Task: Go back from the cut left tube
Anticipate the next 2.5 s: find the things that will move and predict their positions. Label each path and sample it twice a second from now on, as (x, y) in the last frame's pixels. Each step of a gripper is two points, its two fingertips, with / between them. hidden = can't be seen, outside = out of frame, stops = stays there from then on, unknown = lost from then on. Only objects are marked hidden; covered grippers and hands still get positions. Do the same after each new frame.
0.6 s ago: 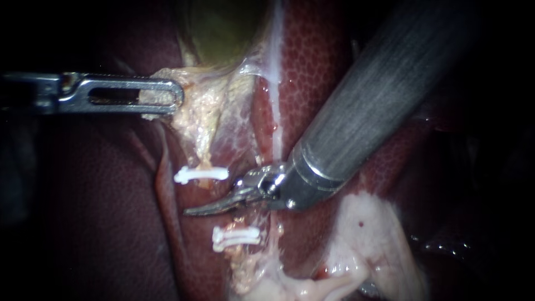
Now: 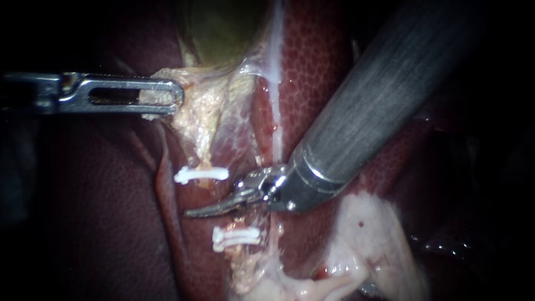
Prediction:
left gripper: (184, 96)/(180, 100) (184, 96)/(180, 100) (184, 96)/(180, 100) (184, 96)/(180, 100) (187, 97)/(183, 102) (204, 103)/(200, 107)
right gripper: (184, 212)/(185, 216) (190, 202)/(190, 227) (231, 193)/(235, 225) (272, 183)/(280, 222) (311, 156)/(321, 200) (319, 147)/(329, 192)

